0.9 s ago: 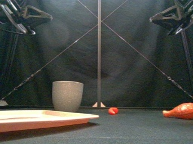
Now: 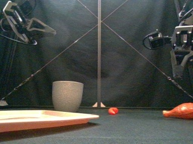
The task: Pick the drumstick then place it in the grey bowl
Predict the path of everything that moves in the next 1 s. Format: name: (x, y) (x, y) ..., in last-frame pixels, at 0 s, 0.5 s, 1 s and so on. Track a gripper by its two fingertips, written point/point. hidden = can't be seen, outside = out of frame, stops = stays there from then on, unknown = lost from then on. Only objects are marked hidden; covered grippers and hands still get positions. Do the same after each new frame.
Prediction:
left gripper: (56, 32)/(55, 34) (56, 34)/(55, 35) (55, 37)/(53, 38)
right gripper: (178, 78)/(176, 77) (176, 99)/(170, 92) (172, 110)/(166, 107)

